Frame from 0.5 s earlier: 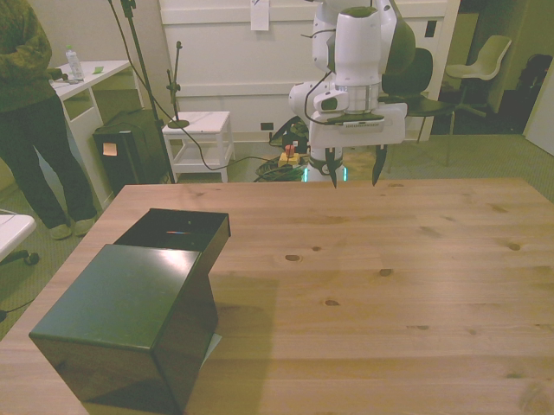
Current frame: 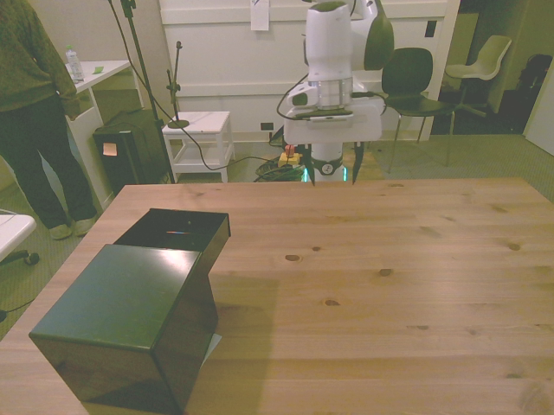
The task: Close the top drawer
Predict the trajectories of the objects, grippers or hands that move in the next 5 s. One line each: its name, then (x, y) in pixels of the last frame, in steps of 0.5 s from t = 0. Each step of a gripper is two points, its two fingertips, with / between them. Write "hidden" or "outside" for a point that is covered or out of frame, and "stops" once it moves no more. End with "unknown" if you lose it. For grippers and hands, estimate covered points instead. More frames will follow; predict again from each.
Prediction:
black drawer: (171, 244) (171, 244) (171, 244) (171, 244) (171, 244) (172, 244) (171, 243) (161, 252) (150, 265) (142, 278) (135, 292)
gripper: (313, 181)/(349, 180) (248, 190)/(280, 194) (217, 205)/(249, 212) (211, 212)/(241, 219) (211, 220)/(224, 224) (217, 229)/(220, 229) (218, 227)/(218, 227) (203, 226)/(203, 226) (187, 232)/(187, 232) (178, 242)/(178, 242) (173, 254)/(173, 254)

